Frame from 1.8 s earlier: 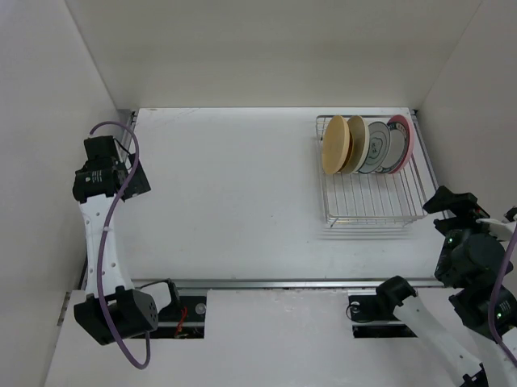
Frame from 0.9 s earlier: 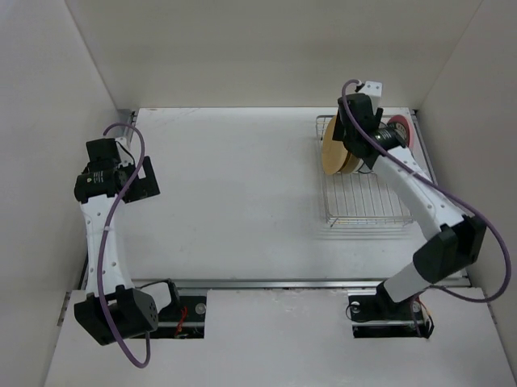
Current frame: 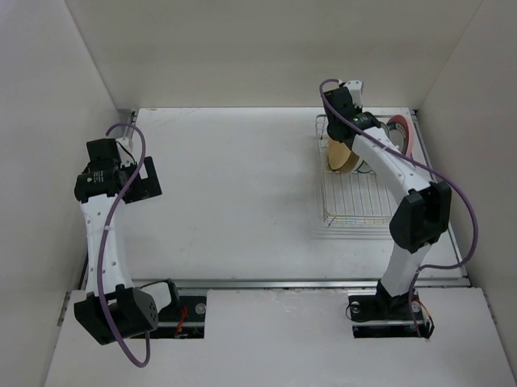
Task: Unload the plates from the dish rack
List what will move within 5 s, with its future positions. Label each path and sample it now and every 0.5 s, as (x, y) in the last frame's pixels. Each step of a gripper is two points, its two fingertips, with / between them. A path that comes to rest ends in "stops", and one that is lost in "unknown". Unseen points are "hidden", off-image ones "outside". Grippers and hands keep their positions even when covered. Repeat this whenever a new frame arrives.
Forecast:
plain orange plate: (337, 140) (309, 114) (243, 185) (231, 202) stops
small yellow patterned plate: (340, 149) (340, 149) (340, 149) (340, 149) (340, 149) (341, 150) (343, 150) (343, 149) (341, 130) (277, 169) (214, 208)
robot's left gripper: (124, 200)/(157, 191) (124, 200)/(157, 192) (124, 201)/(158, 192) (125, 200)/(158, 192) (127, 200)/(160, 193) (166, 207)/(192, 209) (175, 207)/(199, 214) (172, 207)/(197, 214) (172, 206)/(197, 213) (175, 189)/(201, 195) (194, 199)/(205, 202)
robot's right gripper: (354, 130)/(357, 130) (340, 106)/(344, 106) (247, 191)/(249, 191) (260, 167)/(281, 165) (340, 121)/(350, 121) (351, 135)/(362, 135) (349, 140)/(360, 140) (351, 143)/(351, 143) (365, 109)/(365, 109) (258, 163)/(258, 163) (221, 196)/(221, 196)

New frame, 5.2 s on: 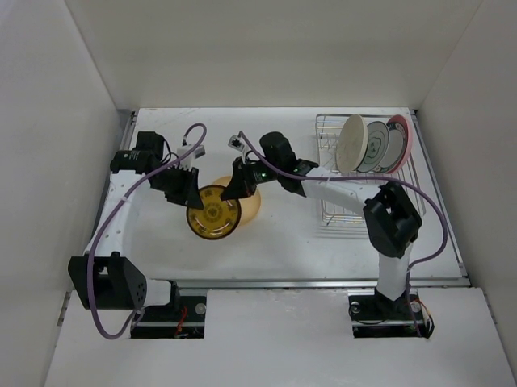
small yellow patterned plate: (213, 212) (187, 206) (168, 206) stops
cream plate: (352, 143) (352, 143) (352, 143) (352, 143) (354, 142) (353, 132) (318, 123) (232, 194) (222, 200) (224, 204) (228, 201)
robot's left gripper: (200, 206)/(203, 207) (169, 200)/(172, 200) (156, 205)/(159, 204) (148, 212)/(162, 206) (141, 211)/(162, 201) (139, 207)/(165, 198) (176, 195)/(202, 197) (181, 185)/(206, 190) (192, 194)/(194, 195) (198, 200)/(200, 200) (199, 198)/(206, 199)
robot's right gripper: (220, 197)/(221, 197) (226, 170)/(236, 165) (311, 119)/(335, 122) (351, 125)/(375, 131) (366, 128)/(368, 128) (391, 121)/(391, 121) (337, 115)/(337, 115) (249, 175)/(249, 175) (242, 180)/(242, 180) (242, 184)/(259, 180) (262, 159)/(285, 157)

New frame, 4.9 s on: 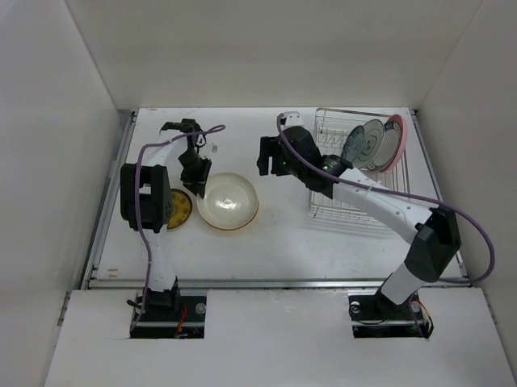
small teal patterned plate: (352, 146) (352, 146) (352, 146) (352, 145) (361, 131) (297, 156) (229, 198) (222, 199) (173, 200) (168, 212) (169, 217)
robot's left gripper: (200, 196)/(204, 197) (194, 197)/(211, 201) (188, 184)/(208, 189) (173, 174)/(199, 180) (171, 177)/(200, 185) (192, 182)/(217, 190) (202, 187)/(222, 196) (205, 199)/(208, 200) (152, 201)/(155, 200) (152, 215)/(154, 215) (138, 216)/(148, 216)
robot's right gripper: (258, 162)/(280, 160) (280, 151)/(305, 151) (356, 114)/(375, 121) (363, 135)/(368, 136) (377, 125)/(377, 125) (317, 142)/(317, 142) (240, 182)/(241, 182) (233, 184)/(234, 183) (220, 181)/(227, 175) (228, 189)/(236, 183) (233, 188)/(241, 181)

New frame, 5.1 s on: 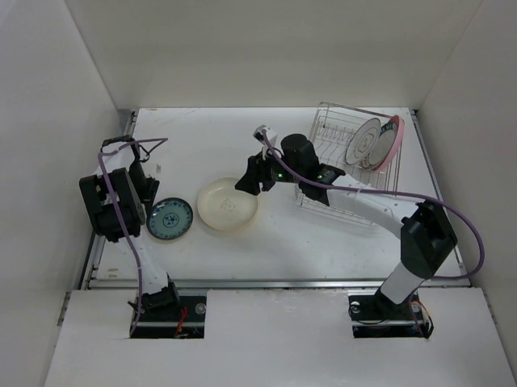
white plate with thin dark rim: (363, 141) (363, 141) (363, 141) (364, 141) (366, 143) (368, 140) (345, 145) (258, 173) (223, 197) (218, 189) (180, 160)
robot's left gripper: (139, 217)/(150, 217) (131, 199)/(144, 200) (128, 194)/(143, 193) (131, 197)/(146, 196) (133, 197)/(148, 196) (134, 198)/(148, 197) (153, 198)/(179, 200) (177, 182)/(202, 187) (199, 193)/(205, 195) (195, 189)/(198, 189) (165, 168)/(167, 167)
robot's right gripper: (234, 187)/(242, 180) (287, 133)/(308, 134) (363, 122)/(379, 128) (363, 138)/(377, 143) (385, 125)/(400, 131) (378, 140)/(378, 140) (385, 116)/(386, 116) (268, 167)/(269, 167) (233, 189)/(233, 189) (230, 183)/(235, 177) (267, 158)/(275, 153)

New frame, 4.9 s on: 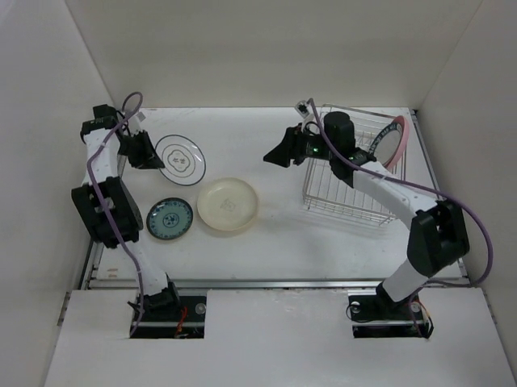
pink plate: (391, 144) (391, 144) (391, 144) (391, 144) (391, 144) (400, 133) (388, 134) (312, 169) (235, 203) (226, 203) (227, 200)
robot's left gripper: (163, 166)/(165, 165) (165, 168)/(167, 166) (158, 185)/(171, 175) (156, 185)/(171, 175) (154, 185)/(170, 176) (159, 185)/(175, 176) (163, 182)/(180, 174) (175, 177)/(197, 177) (157, 191)/(185, 191) (160, 201)/(187, 204) (163, 202)/(190, 205)
robot's right gripper: (263, 158)/(271, 154) (285, 152)/(302, 149) (365, 121)/(384, 128) (401, 126)/(420, 135) (404, 139)/(409, 141) (420, 134)/(423, 135) (454, 122)/(455, 123) (362, 107)/(364, 107) (248, 189)/(249, 188) stops

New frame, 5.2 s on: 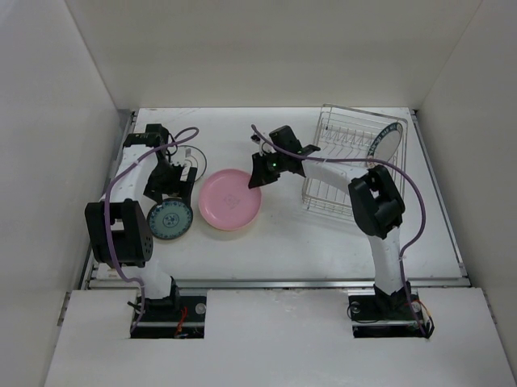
white plate with green lettered rim: (385, 146) (385, 146) (385, 146) (385, 146) (385, 146) (385, 146) (392, 141) (340, 127) (252, 162) (216, 187) (214, 181)
robot's left gripper: (163, 203)/(190, 206) (163, 203)/(190, 206) (164, 203)/(191, 206) (164, 203)/(191, 206) (161, 199)/(188, 203) (161, 204)/(188, 208) (162, 204)/(189, 208) (171, 196)/(197, 201) (179, 188)/(203, 194) (197, 198)/(199, 198) (191, 177)/(193, 177)
robot's right gripper: (249, 187)/(249, 187) (252, 188)/(264, 184) (260, 185)/(266, 183) (256, 188)/(272, 183) (367, 104)/(396, 114) (397, 144)/(409, 150) (403, 147)/(403, 147) (385, 101)/(385, 101) (254, 174)/(254, 174) (235, 182)/(235, 182) (231, 162)/(238, 158)

